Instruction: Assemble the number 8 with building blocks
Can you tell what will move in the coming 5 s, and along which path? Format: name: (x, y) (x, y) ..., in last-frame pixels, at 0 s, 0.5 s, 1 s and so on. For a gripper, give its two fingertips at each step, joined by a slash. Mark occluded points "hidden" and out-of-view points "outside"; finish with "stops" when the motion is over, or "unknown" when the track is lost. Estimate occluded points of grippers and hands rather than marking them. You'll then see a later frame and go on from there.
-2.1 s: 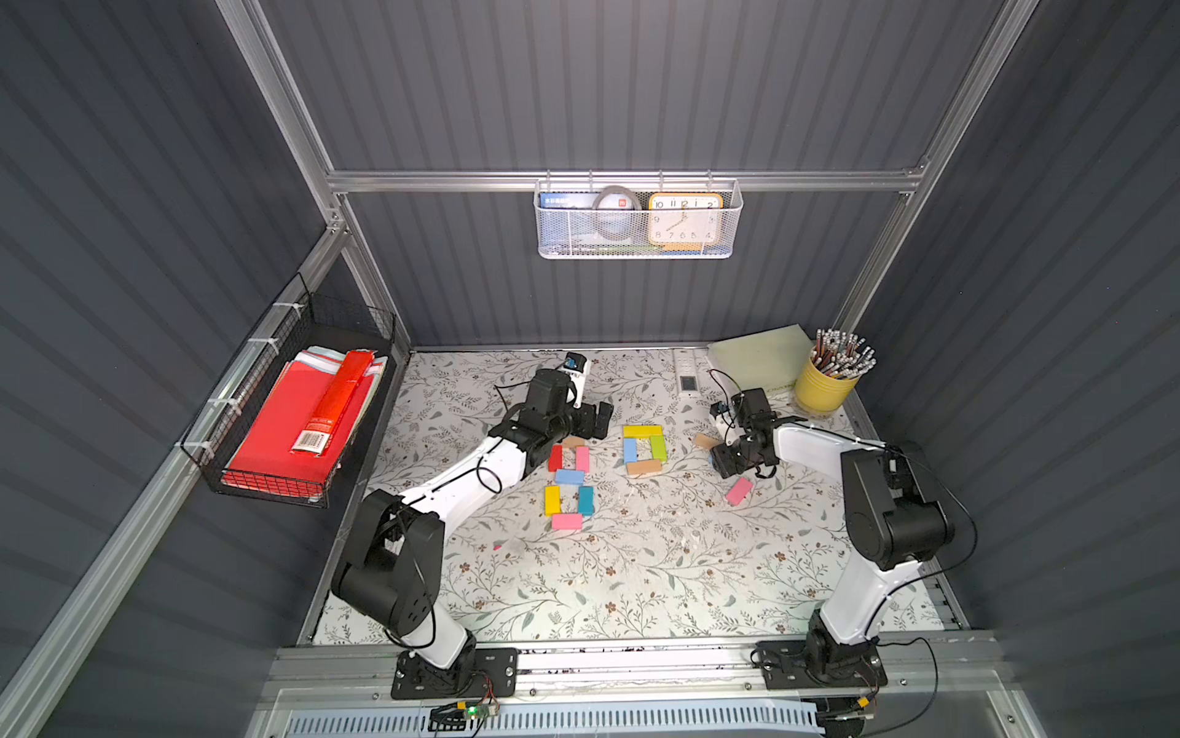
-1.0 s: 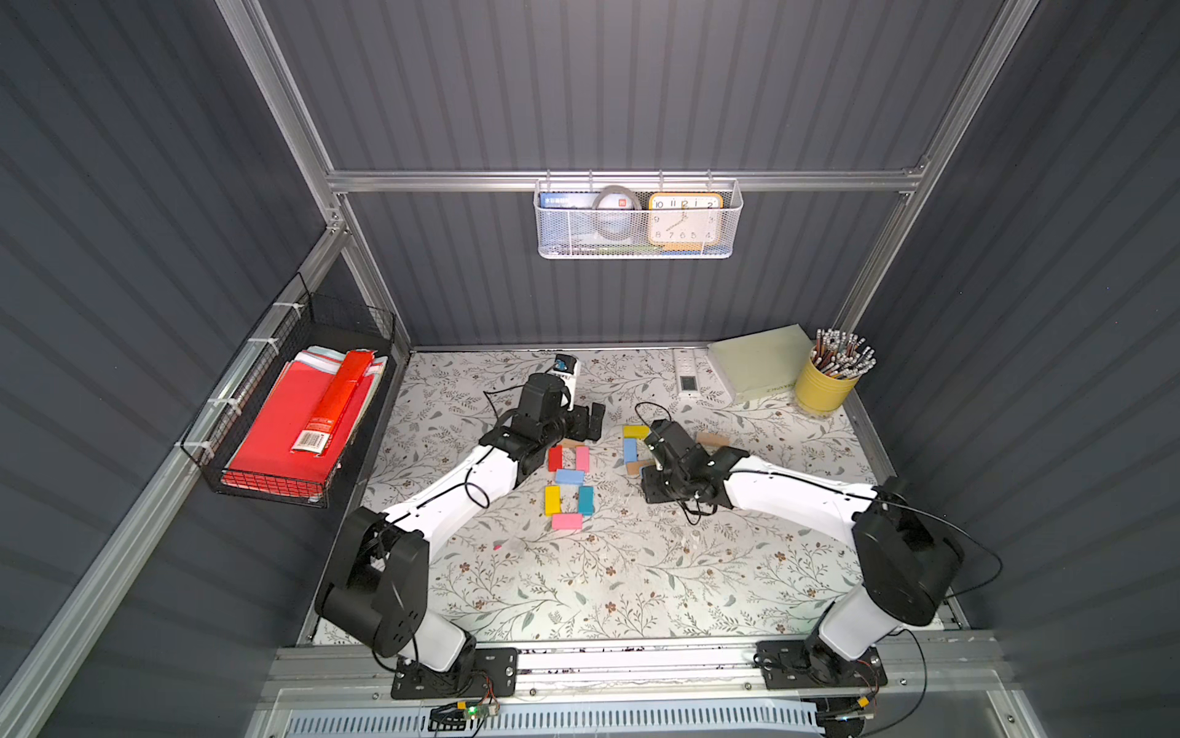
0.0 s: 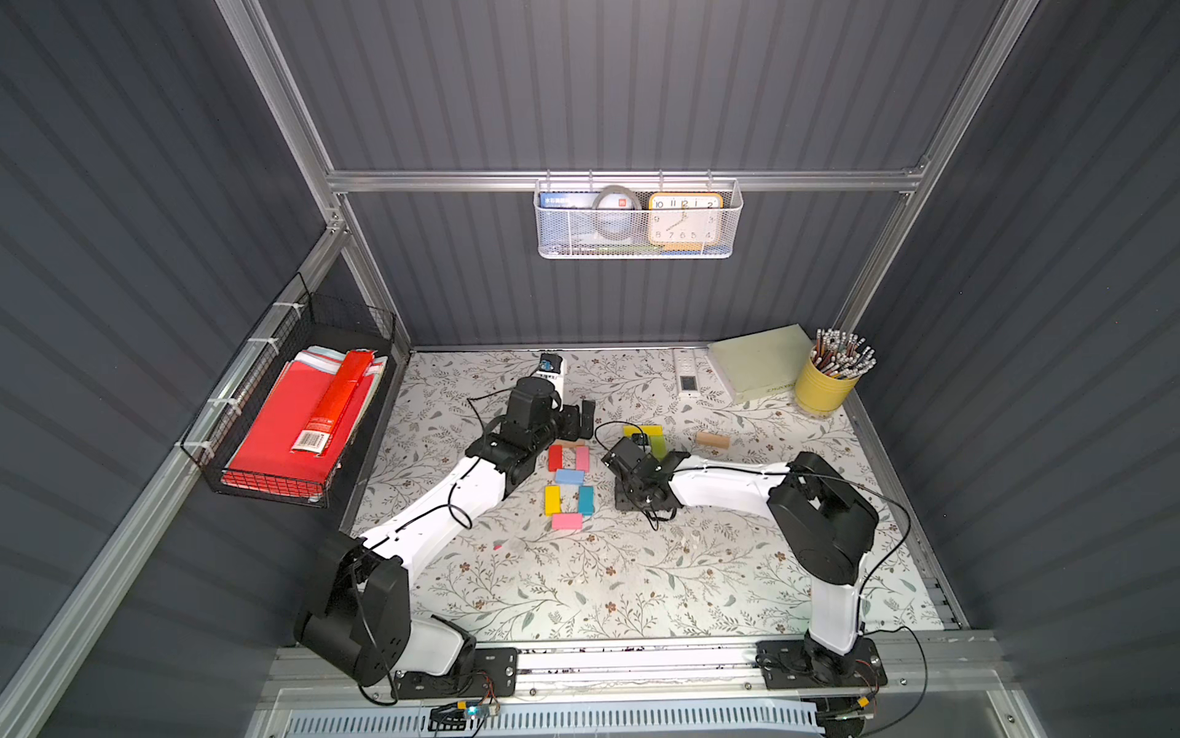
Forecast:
robot's left gripper: (550, 398)/(595, 405) (550, 398)/(594, 405) (550, 398)/(594, 404) (548, 400)/(593, 406) (562, 397)/(605, 403) (624, 386)/(666, 398) (669, 381)/(705, 403) (689, 392)/(719, 419) (694, 418)/(719, 446) (697, 428)/(721, 456) (707, 433)/(727, 458)
robot's right gripper: (625, 496)/(639, 496) (622, 495)/(645, 494) (629, 491)/(643, 490) (623, 487)/(650, 485) (662, 440)/(709, 440) (706, 438)/(751, 434) (732, 427)/(777, 431) (748, 427)/(793, 435) stops

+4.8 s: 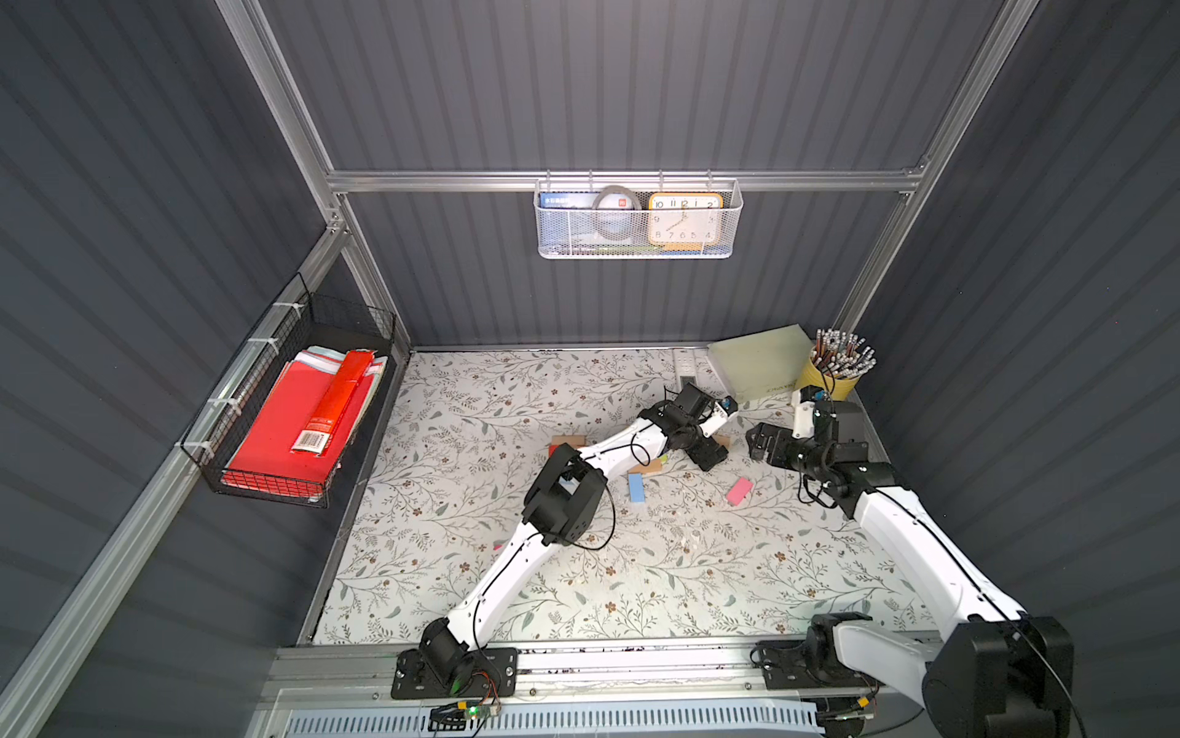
tan wooden block: (714, 441) (714, 441) (702, 439) hidden hidden hidden hidden (678, 498) stops
robot's left gripper: (703, 431)/(726, 459) (710, 438)/(724, 454) (695, 446)/(704, 451) (691, 457)/(702, 458) (678, 499)/(689, 498) (674, 506)/(684, 505) (665, 498)/(695, 494) (647, 446)/(690, 436) (571, 386)/(615, 375) (562, 399)/(607, 396) (563, 405)/(607, 405)
robot's right gripper: (748, 435)/(791, 445) (747, 435)/(789, 444) (748, 436)/(788, 447) (756, 429)/(792, 442) (746, 446)/(778, 458) (740, 468)/(771, 481) (738, 472)/(769, 486) (730, 476)/(763, 488) (674, 486)/(706, 490) (669, 496)/(692, 497) (667, 493)/(680, 493)

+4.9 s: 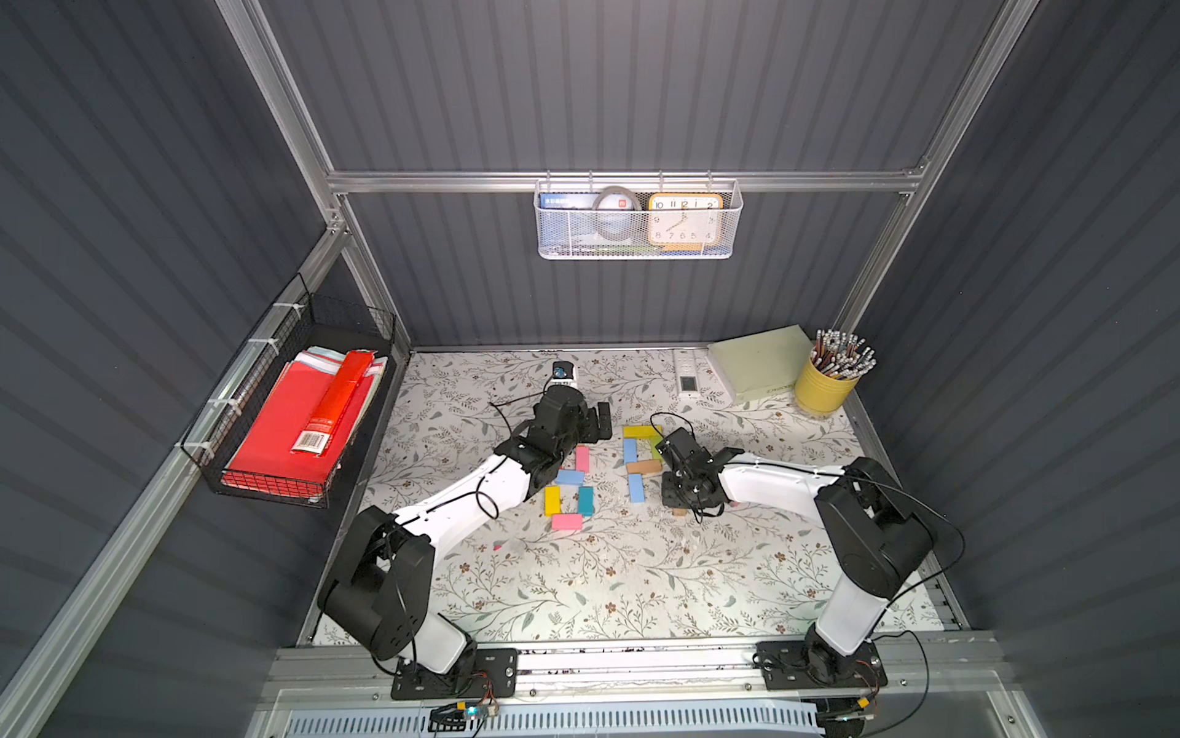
pink block: hidden (739, 491) (739, 491) (739, 491) (739, 491) (739, 491) (739, 491) (739, 491) (739, 492) (711, 466) (674, 464)
robot's right gripper: (670, 495)/(683, 496) (660, 486)/(672, 486) (658, 484)/(670, 484) (657, 484)/(671, 483) (650, 465)/(682, 465) (736, 468)/(775, 481) (737, 482)/(771, 496) (728, 486)/(753, 498) (734, 489)/(749, 495) (710, 452)/(725, 453) (665, 472)/(672, 459)

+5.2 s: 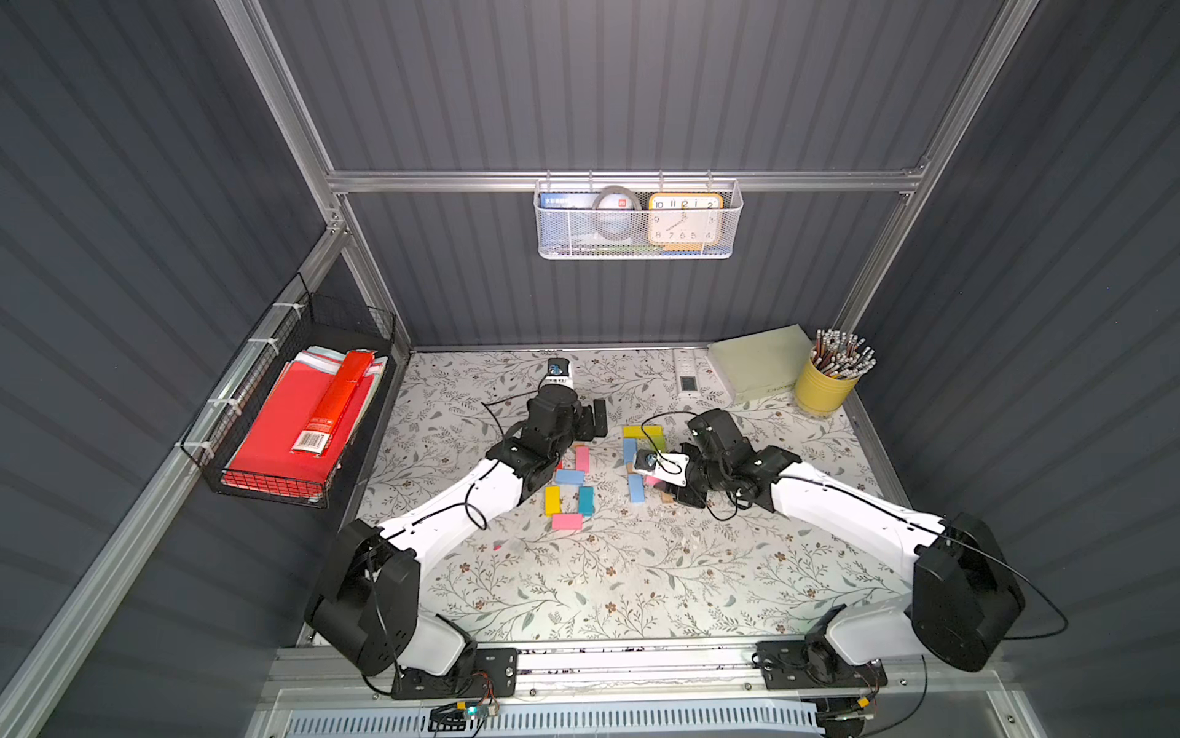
pink block: (660, 482) hidden hidden hidden hidden hidden hidden (655, 506) stops
robot's left gripper: (556, 400)/(602, 401) (550, 400)/(597, 400) (550, 400)/(597, 400) (550, 400)/(597, 400) (550, 400)/(597, 400) (550, 400)/(597, 400) (550, 400)/(597, 400) (525, 400)/(574, 395) (470, 409)/(520, 393) (447, 412)/(495, 396) (448, 416)/(495, 400)
robot's right gripper: (656, 487)/(658, 471) (651, 527)/(648, 511) (656, 525)/(652, 510) (655, 525)/(651, 505) (654, 520)/(650, 499) (653, 514)/(649, 494) (645, 510)/(642, 483) (657, 467)/(680, 428) (720, 436)/(760, 425) (728, 444)/(766, 437) (742, 433)/(785, 437)

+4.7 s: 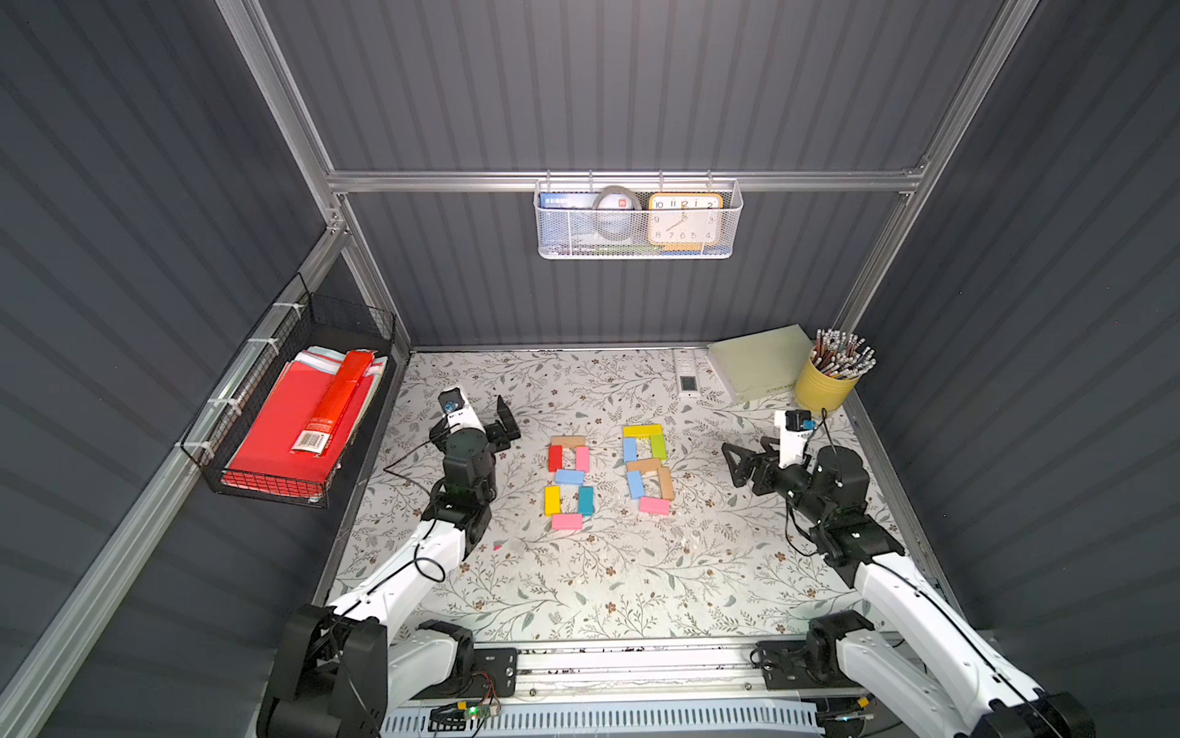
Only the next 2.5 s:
robot's left gripper: (452, 413)/(500, 398) (443, 420)/(489, 404) (430, 428)/(475, 410) stops
robot's right gripper: (724, 447)/(761, 440) (755, 429)/(800, 437) (763, 440)/(807, 445) stops

